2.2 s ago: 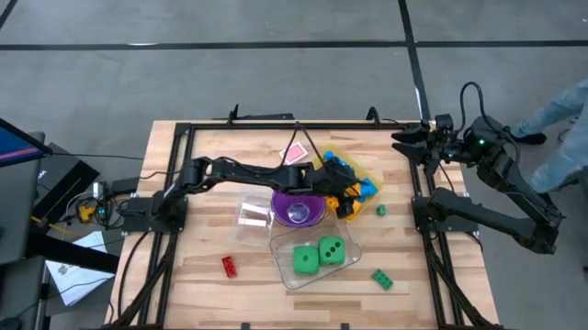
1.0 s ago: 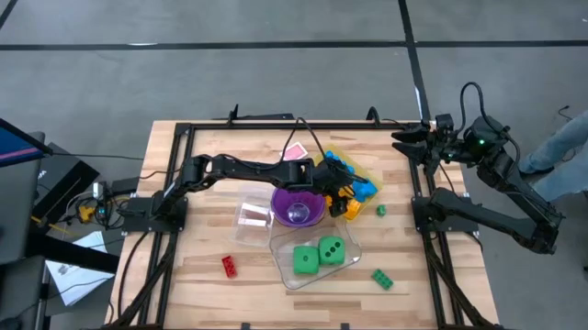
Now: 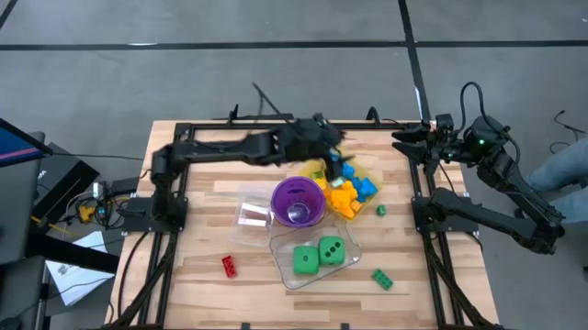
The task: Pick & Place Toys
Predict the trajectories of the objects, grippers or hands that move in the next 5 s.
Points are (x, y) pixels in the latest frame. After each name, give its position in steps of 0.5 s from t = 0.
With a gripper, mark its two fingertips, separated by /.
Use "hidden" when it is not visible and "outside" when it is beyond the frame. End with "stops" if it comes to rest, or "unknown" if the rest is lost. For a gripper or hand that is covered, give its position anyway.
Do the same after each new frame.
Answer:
pink deck of playing cards: hidden (293, 154) (293, 154) (293, 154) (293, 154) (293, 154) (293, 153) (293, 145) (294, 133) (302, 135) (313, 145)
robot's left gripper: (347, 135)/(355, 157) (315, 101)/(328, 125) (295, 100)/(309, 120) (283, 148)/(290, 167) (284, 147)/(292, 165) (285, 149)/(290, 168) (284, 148)/(292, 164) (284, 149)/(290, 161) (282, 129)/(289, 140) (281, 111)/(288, 119) (283, 110)/(288, 119)

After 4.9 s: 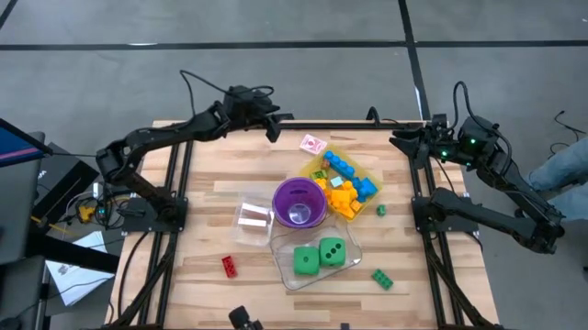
robot's left gripper: (281, 109)/(286, 116) (292, 95)/(301, 108) (303, 128)/(304, 129) (299, 140)/(299, 140) (298, 139)/(298, 139) (289, 131)/(289, 131) (258, 127)/(258, 128) (245, 134)/(245, 134) stops
robot's right gripper: (388, 139)/(390, 133) (388, 138)/(390, 132) (388, 136)/(391, 131) (388, 136)/(391, 132) (388, 137)/(391, 133) (373, 132)/(377, 129) (321, 115)/(324, 113) (302, 134)/(313, 128) (299, 146)/(311, 136) (306, 149)/(318, 137) (308, 148)/(320, 136)

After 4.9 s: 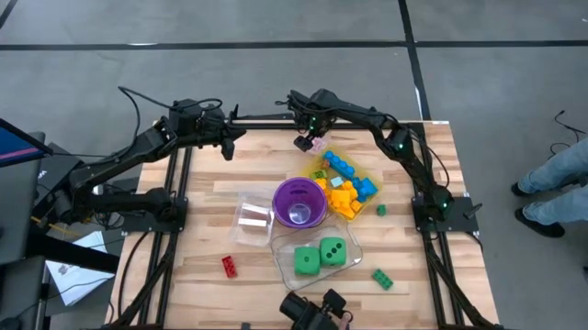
pink deck of playing cards: (315, 145) (317, 143) (314, 144) (311, 144) (314, 143) (330, 137) (339, 138) stops
robot's right gripper: (308, 147)/(320, 136) (305, 152)/(317, 143) (312, 149)/(324, 141) (304, 148)/(318, 143) (300, 147)/(314, 143) (315, 140)/(330, 137) (330, 144)/(344, 138) (333, 142)/(348, 136) stops

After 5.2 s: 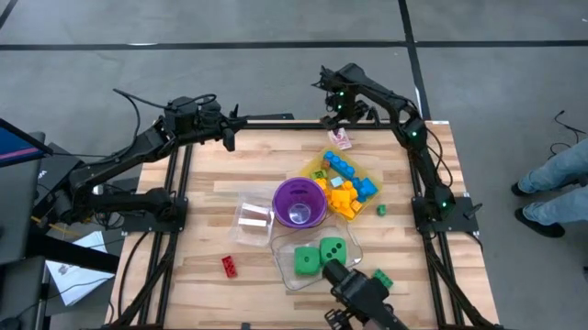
pink deck of playing cards: (340, 139) (340, 139) (340, 139) (342, 140) (352, 144) (361, 147) (362, 147) stops
robot's right gripper: (335, 136)/(350, 128) (346, 107)/(362, 100) (339, 117)/(353, 121) (332, 136)/(346, 140) (336, 146)/(350, 149) (355, 148)/(370, 150) (355, 145)/(369, 141) (355, 151)/(369, 146) (357, 143)/(371, 138) (357, 145)/(374, 142) (355, 140)/(373, 133)

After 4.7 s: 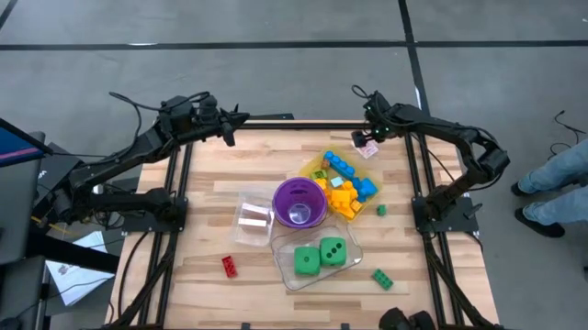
pink deck of playing cards: (366, 148) (366, 148) (366, 148) (366, 148) (366, 148) (369, 145) (362, 132) (346, 115) (330, 116) (319, 119) (315, 120)
robot's left gripper: (250, 115)/(250, 115) (253, 119)/(253, 119) (253, 118)/(253, 118) (254, 119)/(254, 119) (254, 120)/(254, 120) (254, 120)/(254, 120) (255, 109)/(255, 109) (292, 120)/(298, 125) (308, 114)/(315, 117) (309, 117)/(315, 120) (310, 123)/(314, 124)
robot's right gripper: (357, 142)/(377, 137) (356, 148)/(373, 140) (356, 152)/(372, 143) (355, 151)/(371, 142) (356, 153)/(369, 145) (361, 155)/(373, 148) (356, 139)/(367, 131) (342, 125)/(354, 116) (327, 127)/(339, 113) (315, 132)/(326, 116) (313, 133)/(324, 116)

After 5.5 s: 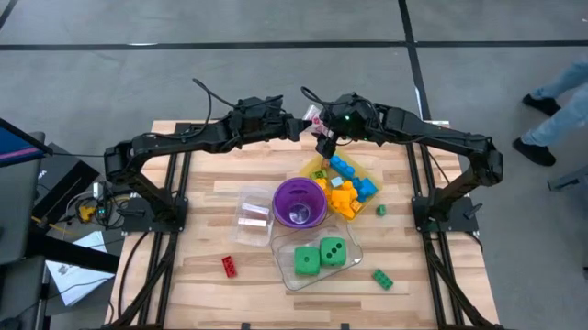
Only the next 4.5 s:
pink deck of playing cards: (315, 119) (311, 121) (294, 124) (268, 138) (251, 184) (244, 216) (250, 225) (246, 228) stops
robot's left gripper: (310, 123)/(312, 124) (303, 119)/(305, 120) (289, 117)/(291, 118) (259, 132)/(261, 134) (248, 175)/(249, 178) (245, 212)/(245, 216) (253, 224)/(253, 228) (246, 223)/(245, 227) (250, 223)/(249, 227) (252, 229)/(250, 232)
robot's right gripper: (312, 133)/(323, 116) (315, 131)/(325, 114) (327, 123)/(339, 108) (346, 114)/(359, 100) (356, 109)/(369, 96) (354, 113)/(366, 99) (355, 119)/(366, 104) stops

